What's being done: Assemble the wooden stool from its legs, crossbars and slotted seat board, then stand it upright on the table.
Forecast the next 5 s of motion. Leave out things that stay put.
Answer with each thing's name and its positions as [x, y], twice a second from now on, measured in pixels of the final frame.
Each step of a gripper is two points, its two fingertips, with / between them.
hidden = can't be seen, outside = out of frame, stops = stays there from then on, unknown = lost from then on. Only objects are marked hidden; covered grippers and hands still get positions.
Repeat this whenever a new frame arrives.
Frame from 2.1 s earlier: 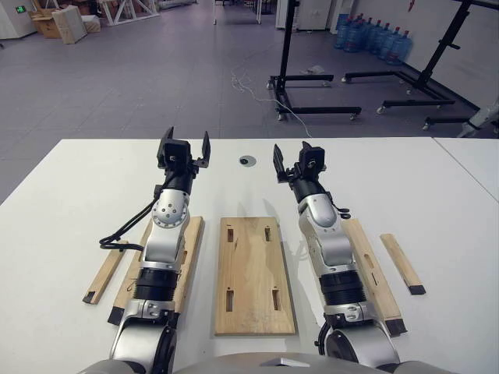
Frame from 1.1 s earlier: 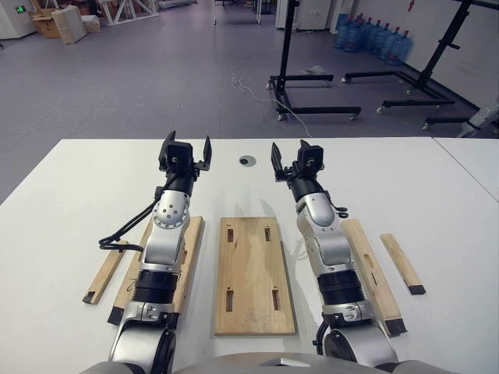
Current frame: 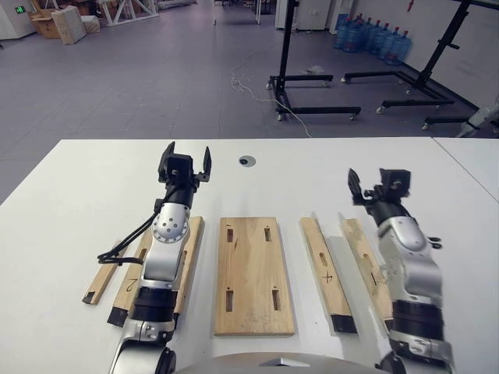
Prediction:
short wooden crossbar: hidden [402, 263] [401, 264] [370, 238] [297, 173] [250, 138] [241, 151] [231, 164] [216, 167] [198, 164] [175, 182]
left gripper: [174, 142]/[207, 146] [165, 155]/[200, 157] [160, 163]/[195, 163] [170, 163]/[202, 162] [197, 157]/[221, 154] [214, 154]/[232, 150] [218, 154]/[232, 152] [222, 154]/[232, 153] [213, 152]/[220, 151] [194, 148]/[200, 148] [172, 167]/[179, 167]
right gripper: [350, 169]/[380, 168] [381, 240]/[410, 239] [394, 269]/[416, 266] [368, 248]/[382, 245] [296, 186]/[310, 180] [251, 154]/[263, 146] [244, 166]/[254, 155] [237, 178]/[245, 165] [238, 183]/[247, 169] [244, 184]/[256, 168] [286, 162]/[305, 154]

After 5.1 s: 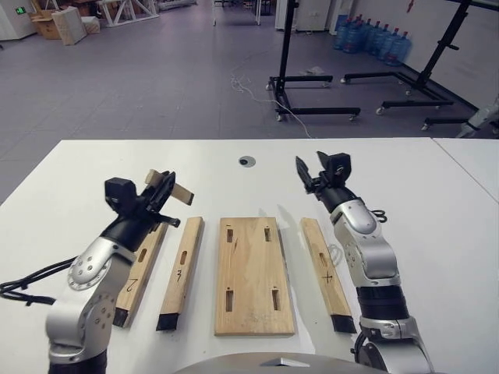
short wooden crossbar: [170, 187] [126, 219] [125, 238] [127, 244] [127, 245] [135, 239] [133, 237] [131, 234] stops
left gripper: [168, 171]/[175, 172] [124, 204]/[131, 204] [123, 222]/[130, 222] [125, 229]/[132, 229] [125, 230]/[133, 231] [136, 225]/[143, 226] [135, 223]/[142, 224] [138, 233]/[145, 235] [136, 240]/[146, 243] [126, 209]/[143, 212] [119, 170]/[136, 172]
right gripper: [296, 157]/[317, 151] [304, 154]/[326, 152] [303, 154]/[326, 153] [304, 149]/[326, 147] [305, 144]/[329, 140] [301, 142]/[324, 137] [292, 145]/[315, 139] [289, 148]/[312, 142] [293, 148]/[315, 143] stops

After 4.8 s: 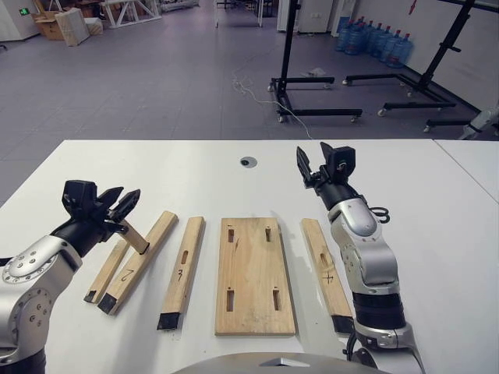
short wooden crossbar: [129, 233] [129, 233] [129, 233] [110, 242] [92, 251] [85, 255] [85, 255] [85, 255] [97, 254] [96, 248] [96, 248]
short wooden crossbar: [106, 271] [106, 271] [106, 271] [100, 272] [94, 274] stops
wooden leg marked 2: [138, 262] [138, 262] [138, 262] [125, 270] [112, 278] [107, 281] [107, 281] [107, 281] [108, 280] [111, 274] [111, 274]
left gripper: [123, 187]/[140, 189] [114, 144]/[130, 145] [148, 181]/[162, 180] [109, 170]/[125, 168] [71, 159]/[89, 155] [53, 165]/[68, 159] [51, 173]/[64, 168] [30, 147]/[45, 142] [81, 229]/[93, 223] [62, 201]/[75, 195] [48, 141]/[62, 135]
right gripper: [298, 146]/[320, 142] [294, 147]/[317, 143] [295, 147]/[317, 143] [295, 147]/[318, 143] [296, 147]/[319, 143] [294, 147]/[316, 143] [293, 147]/[315, 142] [296, 145]/[320, 140] [296, 139]/[320, 133] [299, 137]/[323, 132] [299, 133]/[323, 129]

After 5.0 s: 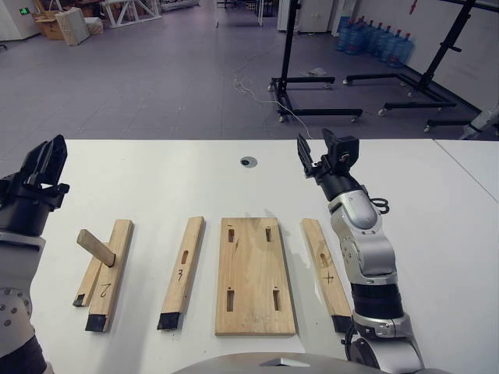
short wooden crossbar: [96, 248] [101, 244] [106, 241] [107, 240] [112, 246] [119, 255] [119, 255] [119, 255] [116, 254] [104, 249] [112, 237]
wooden leg marked 2: [111, 274] [116, 270] [121, 266] [122, 266] [134, 255] [152, 239] [152, 239] [152, 239] [149, 239] [137, 240] [142, 241]
left gripper: [48, 141]/[62, 135] [59, 155]/[73, 149] [70, 169]/[84, 164] [81, 150]/[96, 146] [106, 160]/[121, 158] [129, 207]/[143, 205] [139, 216]/[154, 214] [149, 225]/[165, 223] [152, 248]/[171, 249] [129, 254]/[147, 257] [125, 275]/[142, 276]
right gripper: [299, 133]/[323, 129] [297, 135]/[320, 130] [295, 136]/[318, 131] [295, 135]/[318, 130] [297, 132]/[320, 127] [289, 140]/[311, 135] [267, 165]/[288, 158] [246, 190]/[264, 182] [247, 189]/[265, 182] [252, 184]/[270, 179] [254, 181]/[272, 176]

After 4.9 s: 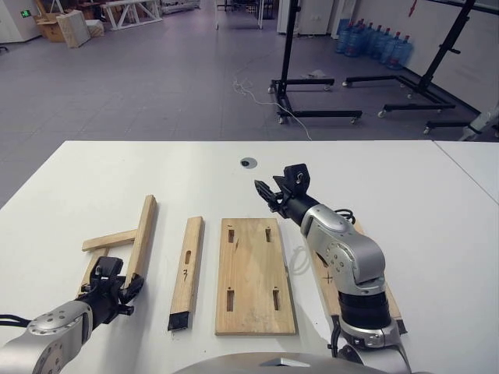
short wooden crossbar: [110, 240] [121, 228] [160, 140] [192, 92] [205, 97] [223, 102] [243, 155] [240, 183] [241, 197] [244, 203] [249, 206]
wooden leg marked 2: [141, 242] [147, 236] [194, 158] [228, 117] [239, 125] [260, 119] [286, 149] [282, 173] [281, 189] [285, 196] [288, 201]
left gripper: [125, 277]/[143, 278] [126, 266]/[138, 267] [158, 201]/[172, 205] [184, 164]/[196, 171] [193, 167]/[203, 175] [176, 174]/[190, 183] [131, 188]/[152, 192] [124, 201]/[147, 201] [125, 204]/[148, 204] stops
right gripper: [254, 181]/[273, 176] [252, 181]/[271, 177] [263, 132]/[268, 135] [265, 98]/[267, 104] [261, 86]/[267, 92] [271, 92]/[281, 88] [281, 144]/[286, 125] [280, 165]/[276, 147] [279, 180]/[275, 163] [277, 195]/[272, 177] [275, 208]/[269, 190]

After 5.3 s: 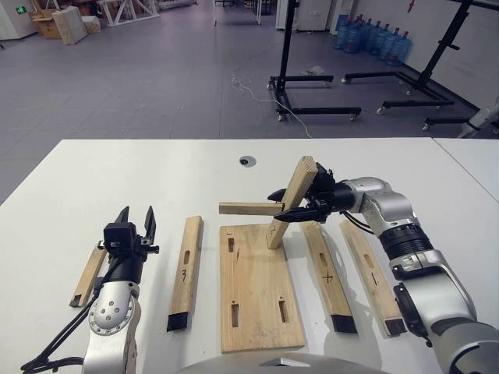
wooden leg marked 1: [373, 276] [373, 276] [373, 276] [374, 276] [372, 233] [321, 150] [242, 142] [220, 187] [203, 211] [191, 202] [180, 193]
left gripper: [129, 206]/[150, 206] [119, 212]/[142, 211] [107, 220]/[132, 217] [115, 207]/[140, 206] [115, 191]/[139, 190] [142, 182]/[160, 186] [196, 187]/[205, 203] [205, 189]/[210, 213] [204, 188]/[208, 213] [191, 181]/[196, 201] [178, 175]/[184, 188]
right gripper: [274, 217]/[267, 198] [304, 228]/[315, 213] [340, 245]/[373, 238] [355, 266]/[379, 261] [361, 237]/[380, 236] [320, 176]/[338, 168] [259, 191]/[269, 168] [241, 228]/[246, 201] [234, 243]/[235, 211] [241, 226]/[243, 186] [249, 210]/[250, 162]

